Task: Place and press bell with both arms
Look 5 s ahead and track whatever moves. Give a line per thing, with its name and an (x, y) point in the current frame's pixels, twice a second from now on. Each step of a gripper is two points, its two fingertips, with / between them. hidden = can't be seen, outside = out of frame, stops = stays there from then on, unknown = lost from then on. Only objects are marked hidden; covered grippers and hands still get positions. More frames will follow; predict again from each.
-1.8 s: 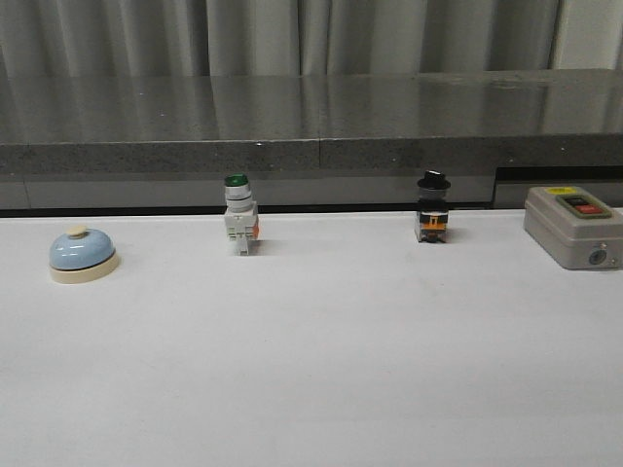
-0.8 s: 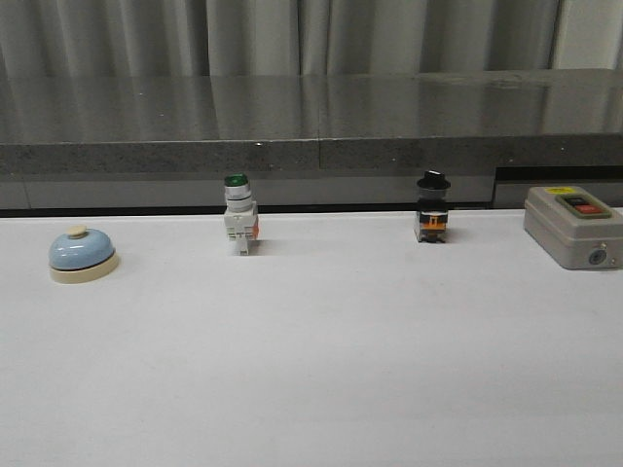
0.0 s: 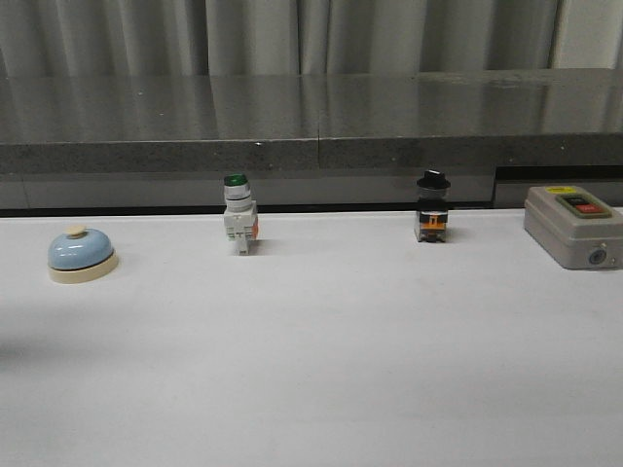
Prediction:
blue bell with cream base: (83, 255) (83, 255) (83, 255) (83, 255) (81, 255) (76, 247) (101, 208) (248, 182) (290, 235) (331, 289) (331, 289)
robot's left gripper: outside outside (36, 162)/(99, 163) (52, 244)/(112, 247) (50, 258)/(109, 261) (55, 262)/(97, 265) (68, 193)/(109, 197) (226, 182)/(265, 192) (318, 258)/(357, 277) (311, 288)/(352, 310) (310, 264)/(369, 290)

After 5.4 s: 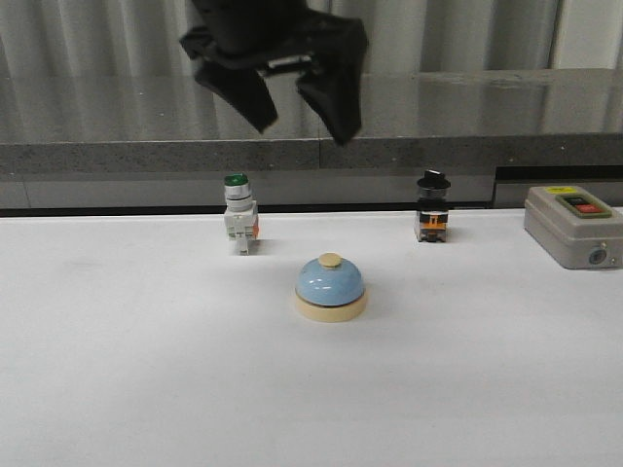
robot's left gripper: (274, 125)/(337, 134) (22, 46)/(89, 45) outside outside outside outside outside outside stops

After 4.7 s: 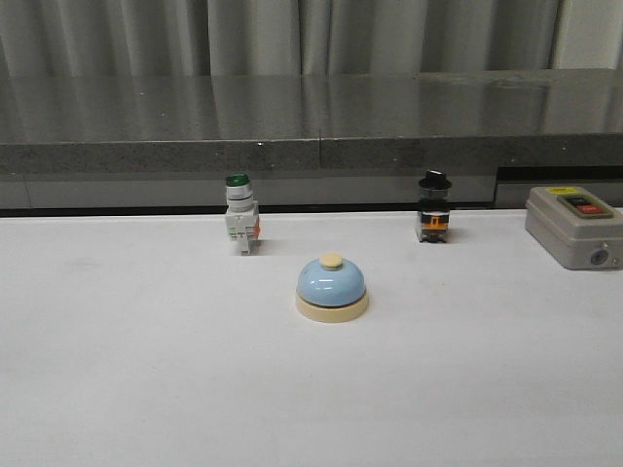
robot's right gripper: outside outside outside (456, 165)/(456, 165) (349, 223)/(349, 223) (335, 262)/(335, 262) (335, 261)/(335, 261) (426, 108)/(426, 108) outside outside outside

